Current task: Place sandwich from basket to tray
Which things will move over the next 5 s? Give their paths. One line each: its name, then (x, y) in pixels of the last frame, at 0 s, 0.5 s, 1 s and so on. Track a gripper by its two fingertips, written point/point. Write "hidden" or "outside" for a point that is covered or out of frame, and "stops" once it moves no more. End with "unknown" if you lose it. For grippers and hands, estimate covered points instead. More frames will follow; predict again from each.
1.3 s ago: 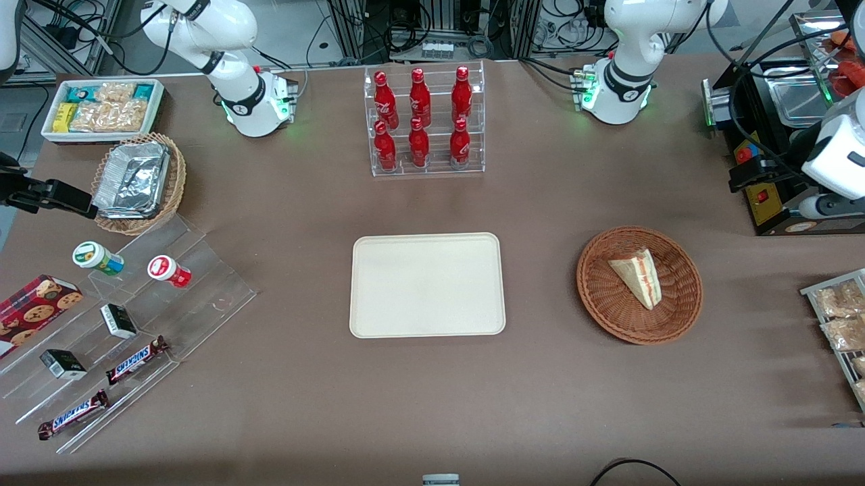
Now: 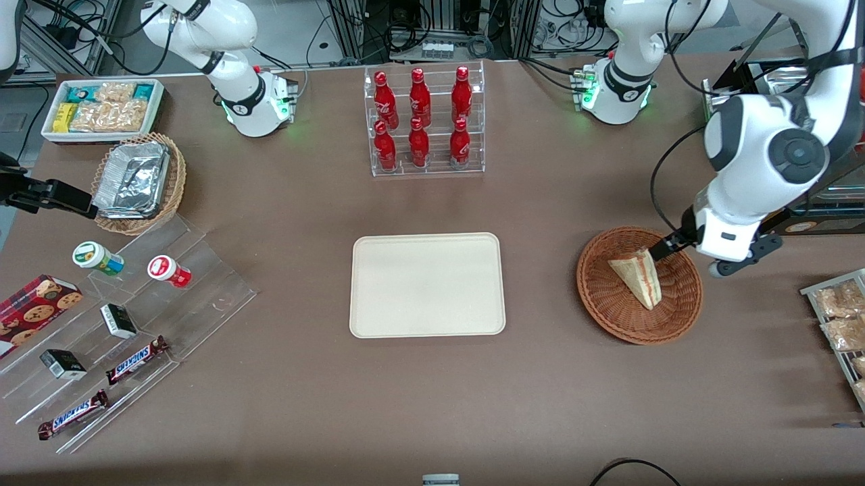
triangular sandwich: (638, 277) (638, 281) (638, 281) (638, 280) (639, 275) (601, 276) (547, 275) (496, 276) (458, 280) stops
gripper: (658, 256)/(693, 237) (638, 264)/(670, 245) (627, 270)/(655, 252) (632, 266)/(643, 259) (642, 261)/(647, 258) (603, 256)/(610, 253) (540, 246)/(548, 245) (496, 248)/(503, 248) (460, 258)/(467, 258) (458, 263)/(465, 263) (462, 266)/(469, 266)

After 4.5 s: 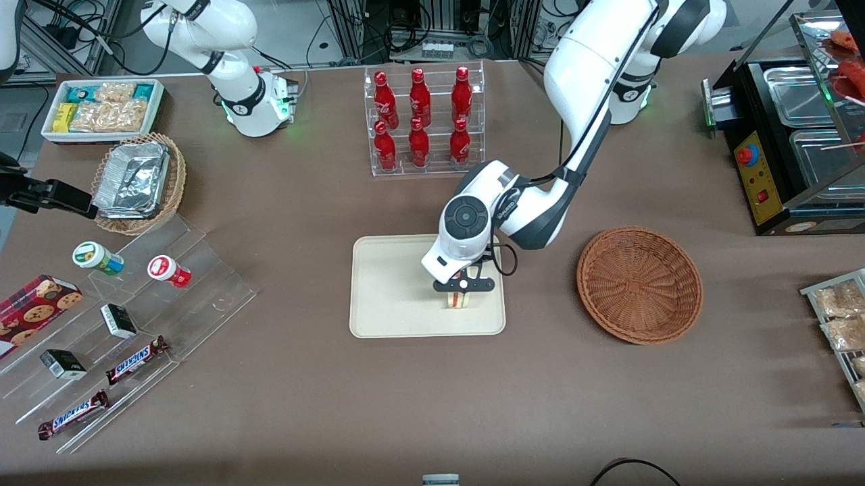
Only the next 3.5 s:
gripper: (459, 263)/(465, 263) (463, 266)/(469, 266) (462, 266)/(472, 266) (450, 266)/(484, 266) (454, 274)/(492, 272) (516, 288)/(558, 281) (592, 289)/(637, 283) (632, 279)/(681, 274)

